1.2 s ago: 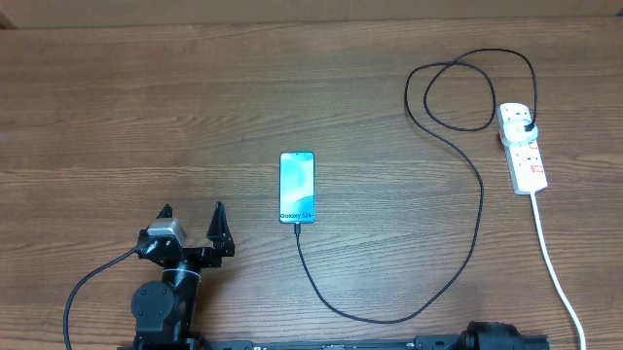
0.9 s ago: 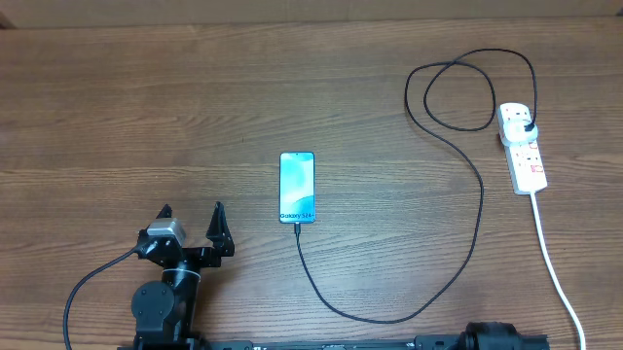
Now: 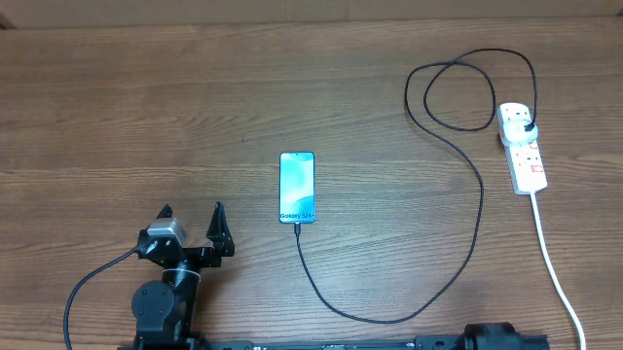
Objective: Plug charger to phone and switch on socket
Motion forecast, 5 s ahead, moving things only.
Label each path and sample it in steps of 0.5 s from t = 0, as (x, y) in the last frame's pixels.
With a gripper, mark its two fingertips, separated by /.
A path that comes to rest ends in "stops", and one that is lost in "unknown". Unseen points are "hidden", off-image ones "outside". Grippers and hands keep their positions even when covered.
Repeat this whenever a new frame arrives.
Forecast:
robot's right gripper: outside outside outside (531, 287)/outside (460, 205)/(520, 192) (447, 197)/(501, 188) (444, 196)/(495, 190) (444, 196)/(496, 192) (444, 196)/(496, 192) (445, 196)/(496, 192) (450, 195)/(500, 193)

